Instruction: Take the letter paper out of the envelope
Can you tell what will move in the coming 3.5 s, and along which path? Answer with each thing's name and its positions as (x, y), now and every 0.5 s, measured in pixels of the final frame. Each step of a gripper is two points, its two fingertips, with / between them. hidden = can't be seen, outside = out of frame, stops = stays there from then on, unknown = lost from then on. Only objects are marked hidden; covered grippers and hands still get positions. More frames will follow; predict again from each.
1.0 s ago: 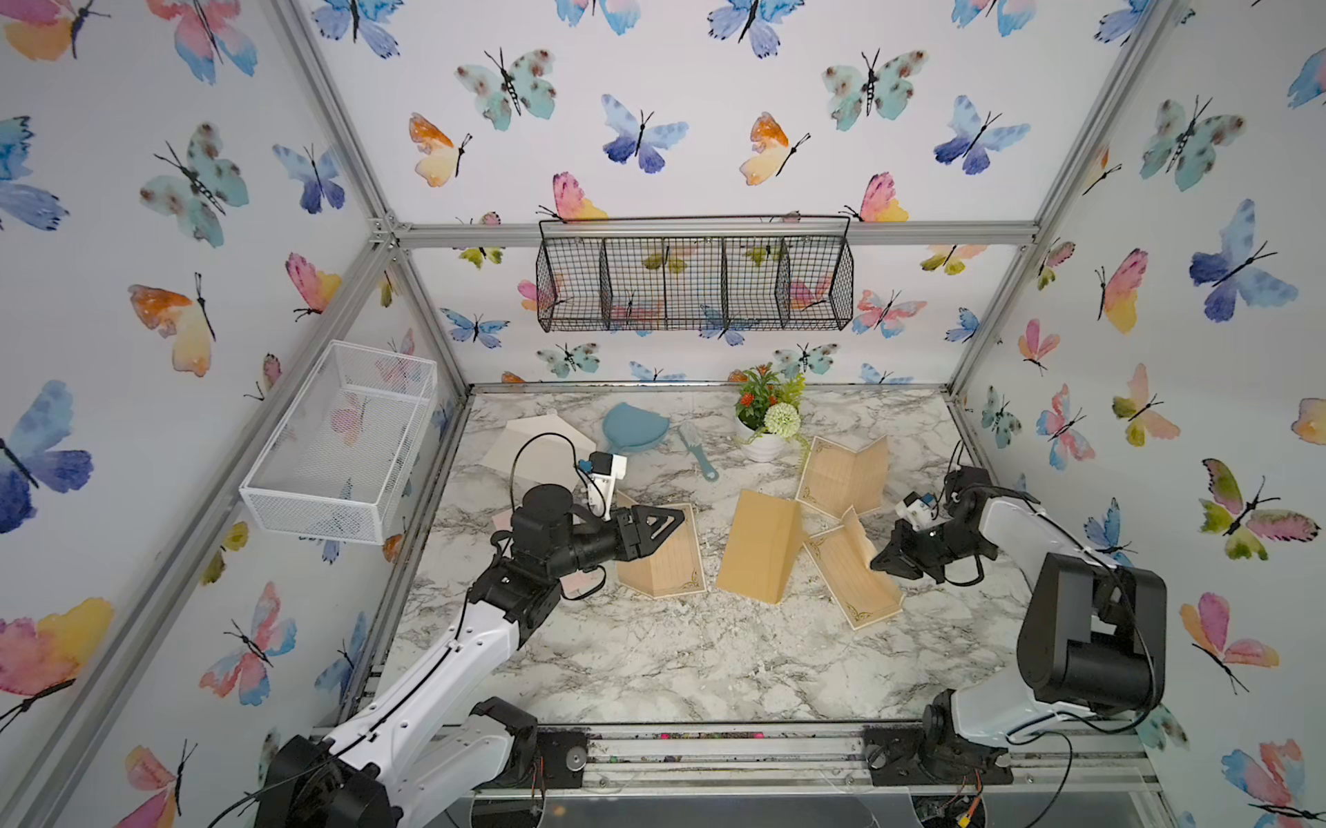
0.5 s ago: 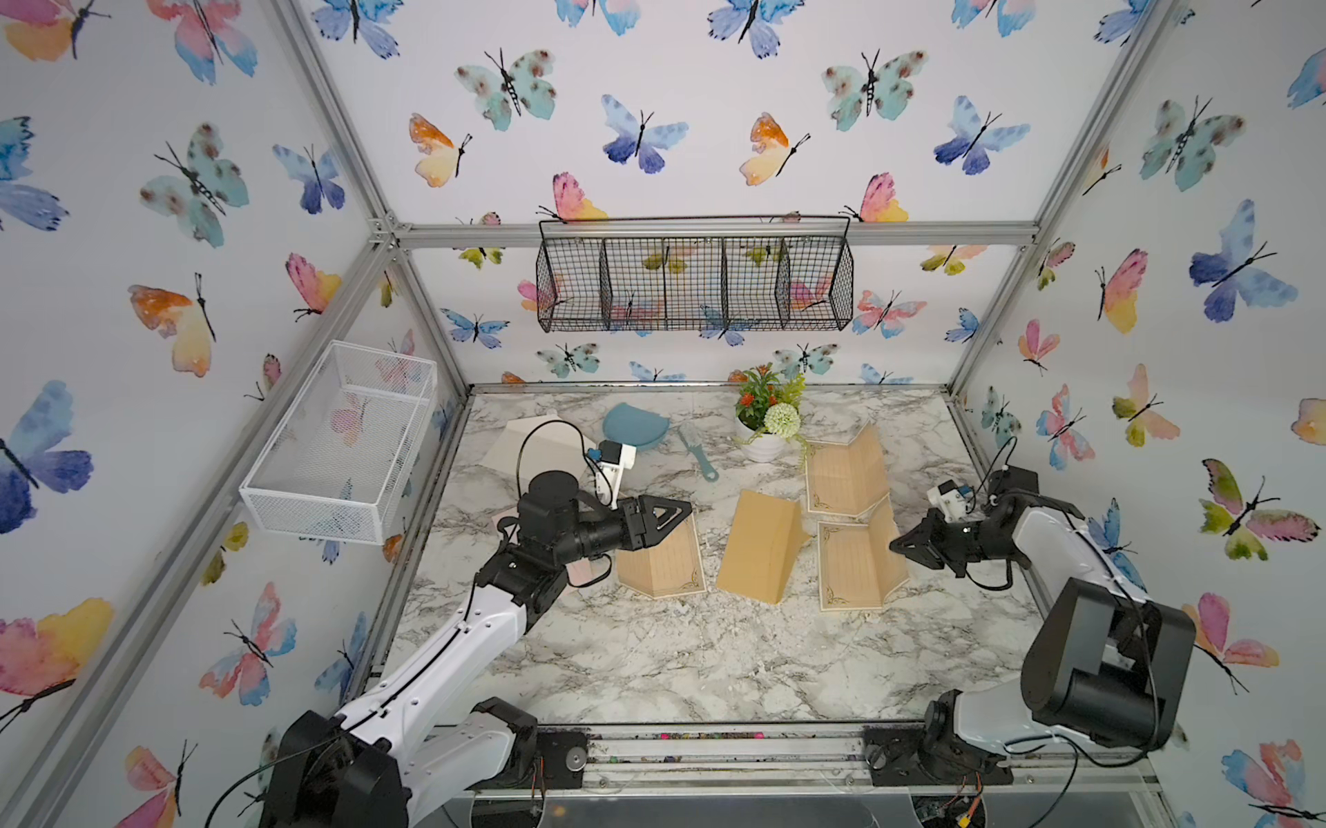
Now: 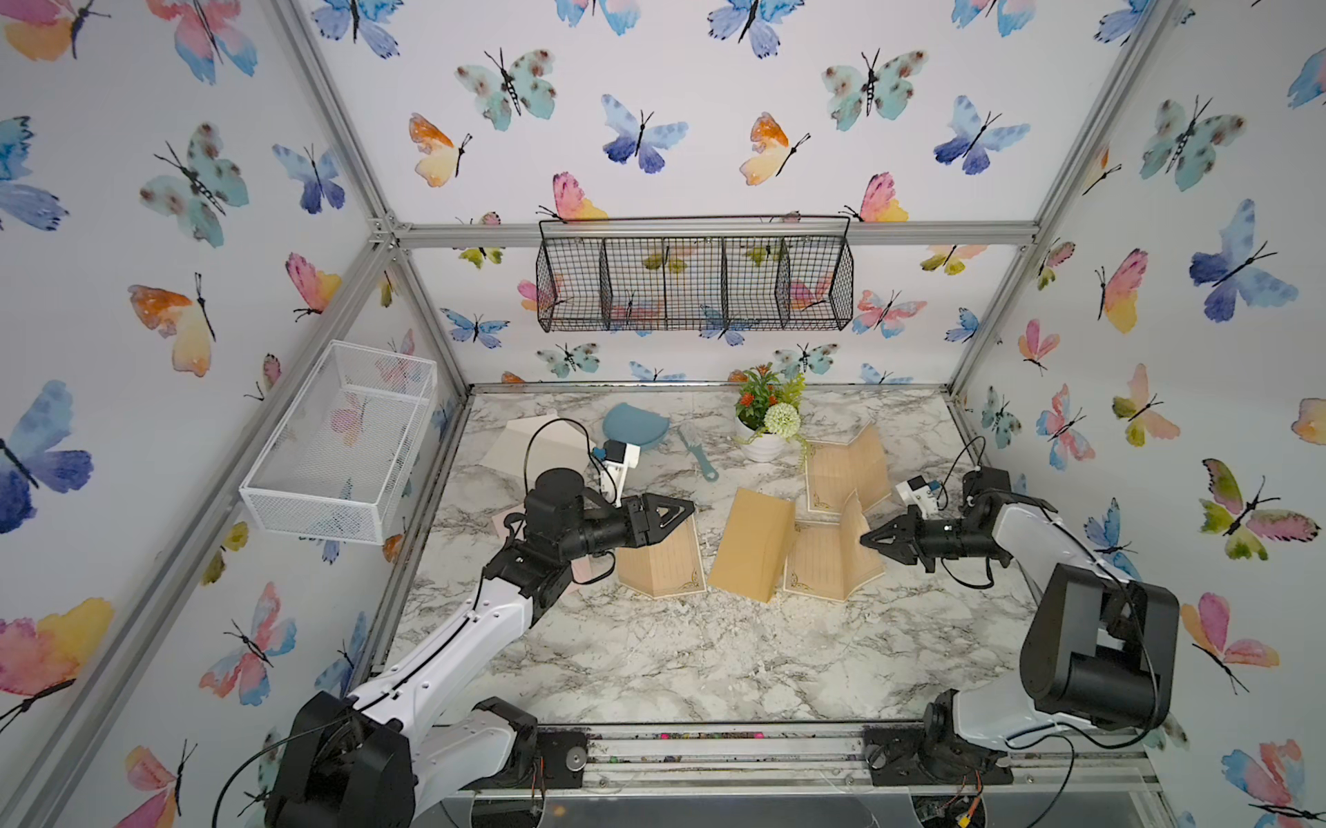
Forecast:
robot's left gripper: (678, 506)/(692, 505) (679, 506)/(693, 505) (680, 504)/(693, 503) (671, 509)/(686, 509) (535, 459)/(567, 446) (476, 517)/(521, 500) (503, 514)/(554, 511) (524, 508)/(574, 512)
robot's right gripper: (862, 541)/(862, 542) (849, 539)/(849, 541) (852, 567)/(853, 568) (856, 553)/(881, 579) (906, 477)/(952, 495) (881, 523)/(924, 532) (884, 500)/(932, 506) (866, 502)/(919, 505)

